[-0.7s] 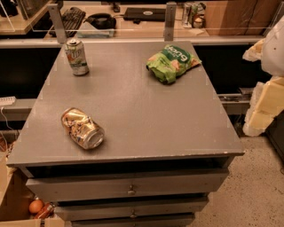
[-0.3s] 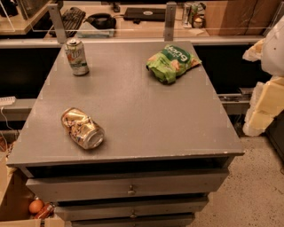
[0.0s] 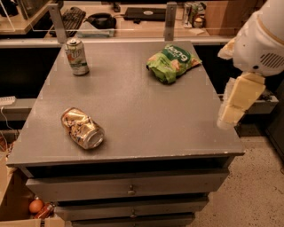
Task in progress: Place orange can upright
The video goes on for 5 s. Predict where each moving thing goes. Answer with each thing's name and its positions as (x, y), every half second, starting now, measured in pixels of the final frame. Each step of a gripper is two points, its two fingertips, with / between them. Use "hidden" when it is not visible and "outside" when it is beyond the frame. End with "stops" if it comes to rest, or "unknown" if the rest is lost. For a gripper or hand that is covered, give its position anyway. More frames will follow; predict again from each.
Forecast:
orange can: (83, 128) (83, 128) (83, 128) (83, 128) (83, 128) (83, 128) (83, 128) (83, 128) (83, 128) (86, 125) (93, 116)
robot gripper: (223, 126)/(219, 55) (164, 124)/(170, 59) (128, 122)/(139, 60) (106, 123)/(121, 62) (90, 127)/(109, 66) (70, 128)/(98, 73) (57, 131)/(94, 80) (53, 134)/(93, 89) (59, 137)/(97, 98) (68, 135)/(97, 106) (75, 123)/(96, 99)

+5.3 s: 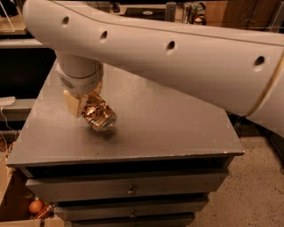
orange can: (96, 110) (97, 95) (97, 84) (96, 85) (98, 90) (98, 98) (99, 99) (99, 100) (101, 101) (99, 97) (99, 98)
robot gripper: (77, 116)/(98, 92) (76, 99)/(94, 78) (76, 86)/(89, 66) (76, 87)/(88, 65) (80, 93)/(91, 67) (83, 103)/(90, 73) (85, 106)/(90, 75) (89, 112)/(96, 75) (99, 127)/(112, 73) (108, 132)/(126, 66) (116, 125)/(134, 59)

